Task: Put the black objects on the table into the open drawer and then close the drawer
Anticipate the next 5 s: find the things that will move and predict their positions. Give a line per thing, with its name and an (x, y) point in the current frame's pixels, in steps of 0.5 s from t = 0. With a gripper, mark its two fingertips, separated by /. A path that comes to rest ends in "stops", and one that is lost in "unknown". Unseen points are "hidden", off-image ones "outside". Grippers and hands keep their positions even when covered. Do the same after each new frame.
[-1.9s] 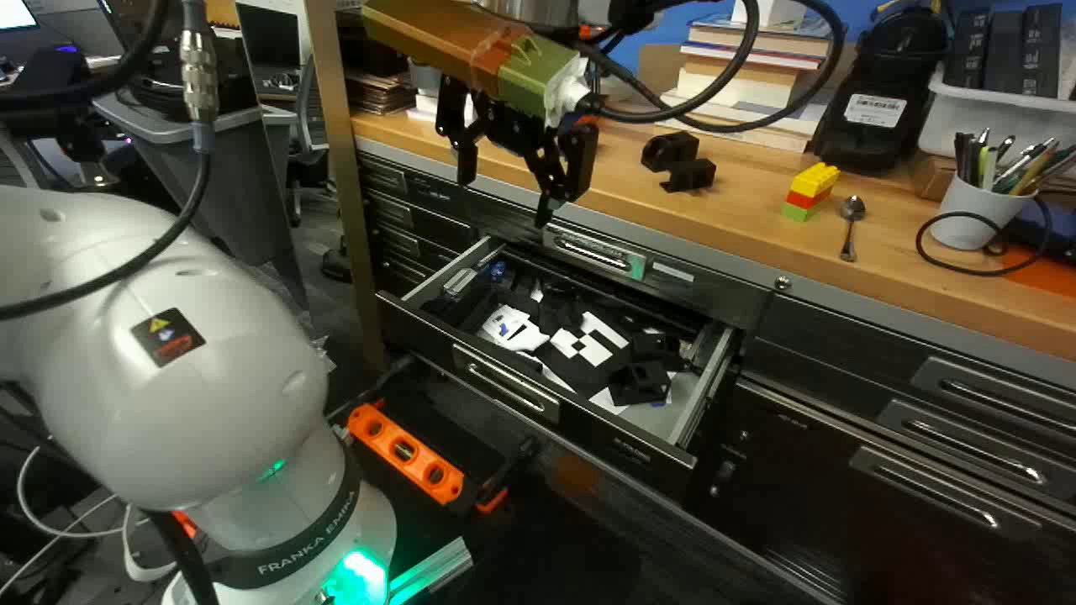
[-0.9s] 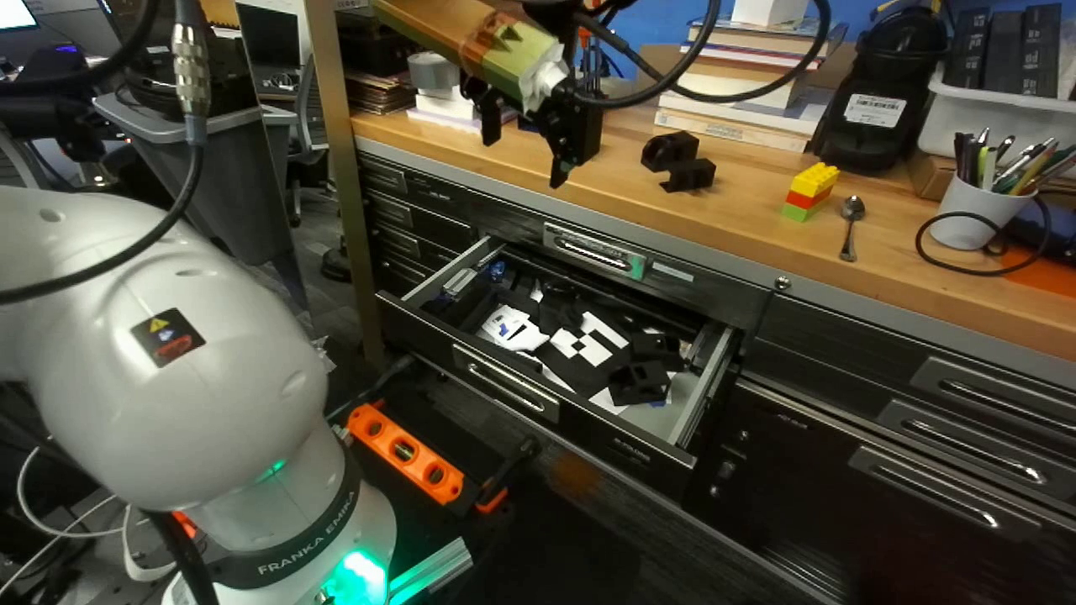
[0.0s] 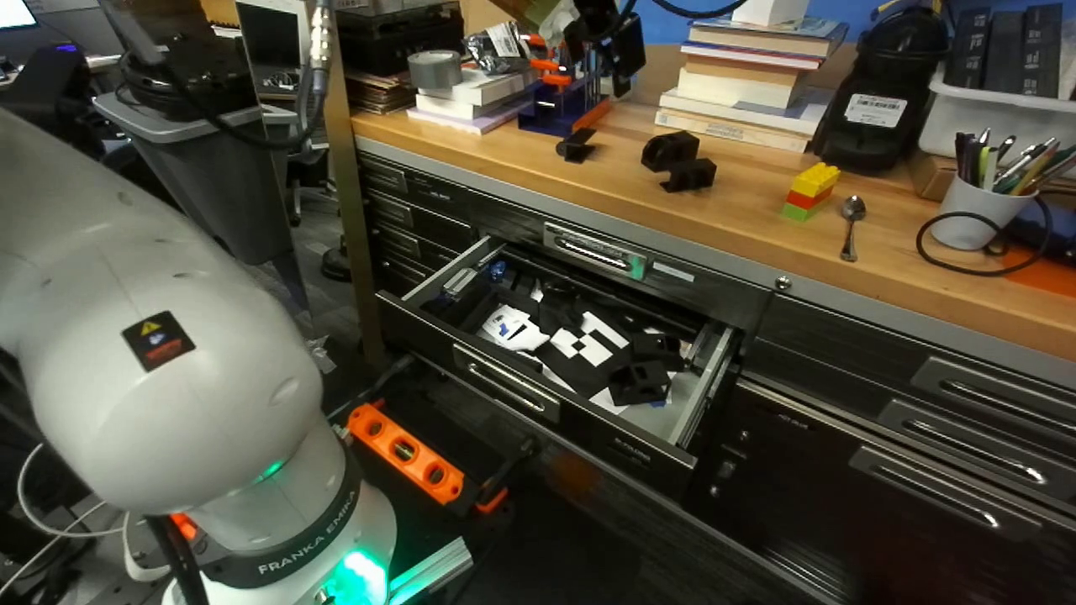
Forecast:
black bracket with flat base: (688, 175) (688, 175) (688, 175) (688, 175) (688, 175) (688, 175) (686, 175) (681, 178) (666, 201) (629, 257) (580, 314)
gripper: (624, 92)/(581, 63) (693, 127)/(653, 102) (688, 157)/(653, 133) (695, 166)/(663, 142) (703, 178)/(671, 155) (714, 186)/(682, 163) (710, 191)/(688, 176) (700, 194)/(685, 183) (694, 215)/(678, 203) (649, 295)/(636, 279) (596, 350)/(585, 332)

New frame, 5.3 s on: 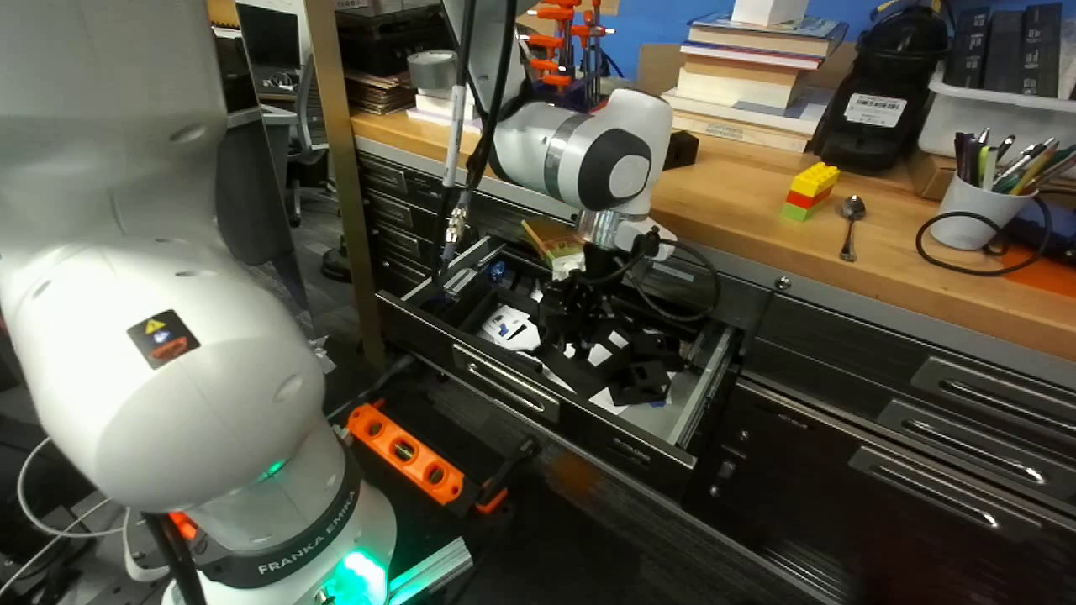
gripper: (583, 359)/(571, 342) (582, 359)/(570, 343) (585, 354)/(573, 338) (598, 349)/(577, 317) (605, 314)/(578, 279) (614, 205)/(580, 173) (600, 135)/(562, 108) (591, 115)/(554, 93) (638, 116)/(603, 96) (674, 137)/(642, 119) (681, 154)/(652, 137)

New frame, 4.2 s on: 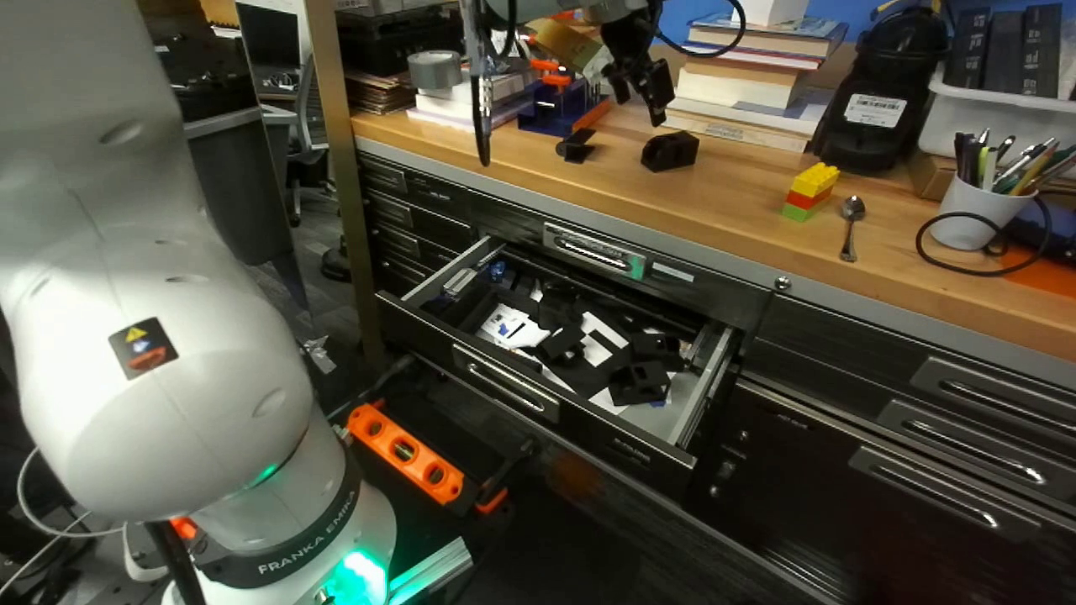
large black angular block: (669, 151) (669, 151) (669, 151) (669, 151) (667, 156) (655, 175) (645, 218) (637, 295) (639, 333) (638, 348) (637, 362)
gripper: (659, 122)/(626, 102) (679, 146)/(648, 129) (681, 156)/(652, 139) (676, 161)/(657, 150) (675, 163)/(659, 153) (659, 187)/(645, 173) (646, 229)/(637, 206) (636, 308)/(636, 278) (618, 355)/(619, 327) (593, 380)/(598, 353) (593, 382)/(602, 354)

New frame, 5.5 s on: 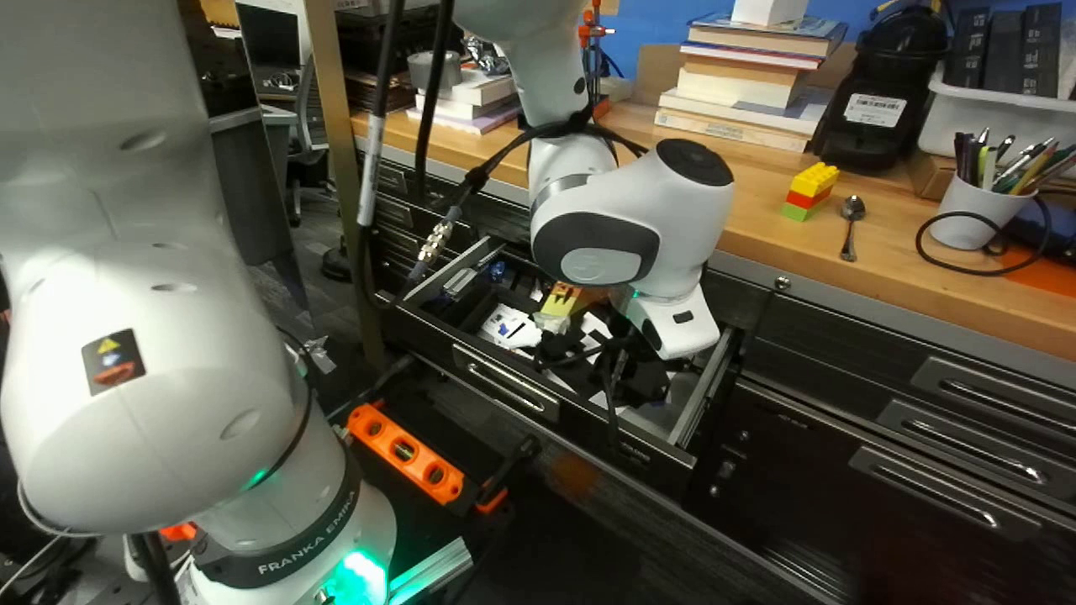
gripper: (610, 394)/(620, 365) (616, 414)/(626, 385) (615, 422)/(627, 386) (614, 407)/(623, 359) (642, 357)/(632, 310) (655, 264)/(630, 224) (630, 180)/(594, 151) (600, 147)/(557, 130) (598, 135)/(553, 125) (592, 138)/(549, 132) (580, 145)/(538, 141)

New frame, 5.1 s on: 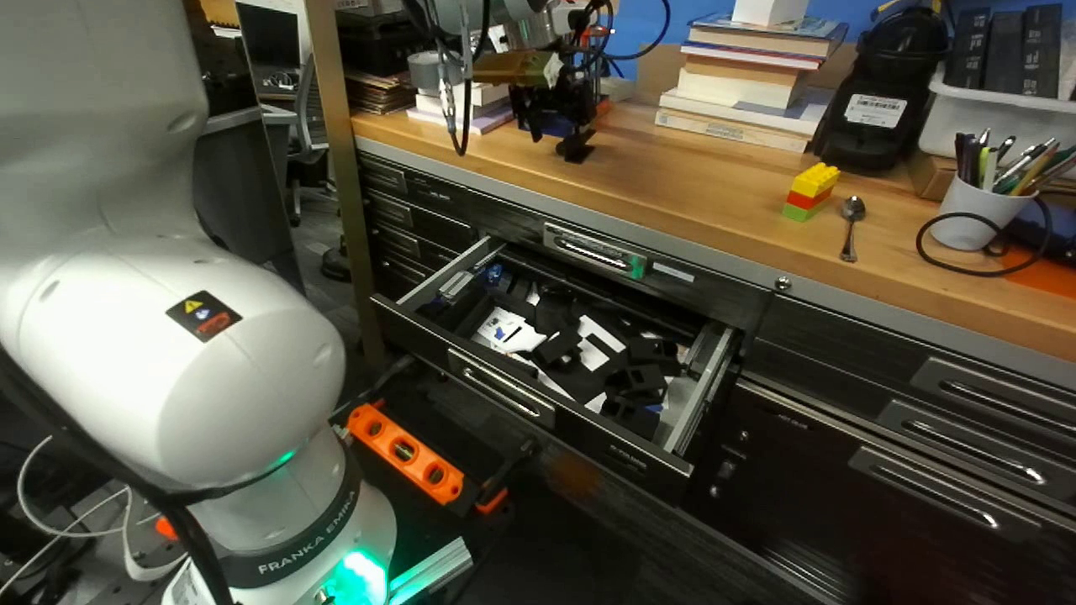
small black clip piece: (575, 146) (575, 146) (579, 146) (583, 148) (583, 148) (583, 149) (591, 153) (597, 156) (594, 184) (582, 250) (570, 298)
gripper: (581, 143)/(539, 140) (598, 137)/(556, 136) (615, 138)/(573, 138) (621, 139)/(578, 140) (620, 141)/(577, 141) (618, 145)/(574, 145) (612, 156)/(586, 156) (602, 162)/(592, 161) (597, 197)/(592, 196) (586, 269)/(581, 266) (572, 308)/(567, 305)

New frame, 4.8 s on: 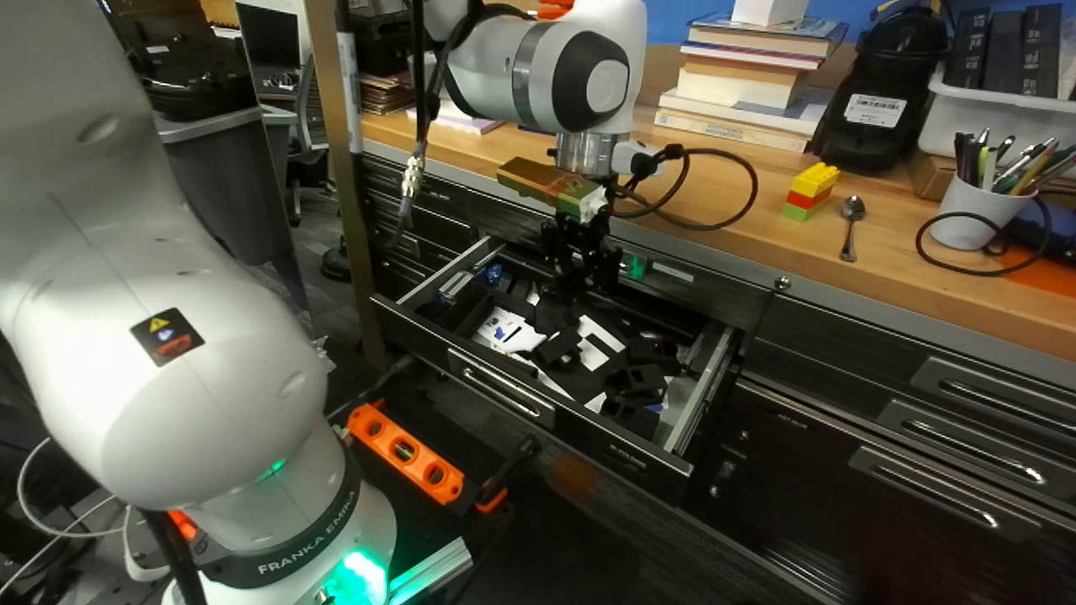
small black clip piece: (572, 286) (568, 317) (572, 334) (574, 346) (573, 350) (573, 350) (573, 350) (573, 350) (573, 350) (576, 347) (587, 336)
gripper: (576, 295)/(571, 293) (574, 328)/(569, 325) (590, 345)/(585, 341) (602, 355)/(586, 341) (598, 369)/(571, 333) (575, 377)/(562, 329) (576, 375)/(585, 330) (569, 413)/(596, 375) (535, 416)/(564, 385) (522, 400)/(540, 365) (534, 376)/(544, 334)

